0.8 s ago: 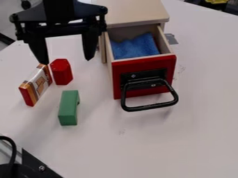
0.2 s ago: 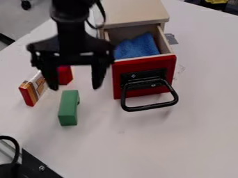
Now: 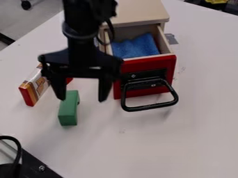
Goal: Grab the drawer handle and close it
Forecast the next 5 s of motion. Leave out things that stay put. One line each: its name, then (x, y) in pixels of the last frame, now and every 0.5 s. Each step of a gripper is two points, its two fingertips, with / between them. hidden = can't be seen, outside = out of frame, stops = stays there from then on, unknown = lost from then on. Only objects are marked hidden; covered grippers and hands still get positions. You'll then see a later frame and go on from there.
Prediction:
red-front drawer with black handle: (140, 64) (140, 64) (140, 64) (140, 64) (140, 64) (140, 64) (140, 64) (138, 57) (135, 46) (132, 39) (131, 36)
black robot gripper: (62, 99)/(102, 101) (75, 121)/(111, 132) (88, 133)/(118, 151) (101, 138)/(130, 158) (120, 137)/(149, 160) (131, 143)/(158, 167) (138, 139)/(163, 163) (140, 123)/(164, 143) (137, 102)/(162, 116) (134, 93)/(158, 107) (133, 88)/(156, 101)

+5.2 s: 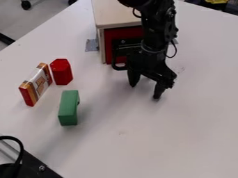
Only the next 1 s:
black robot gripper: (133, 86)/(156, 98) (123, 83)/(151, 91) (108, 61)/(143, 64)

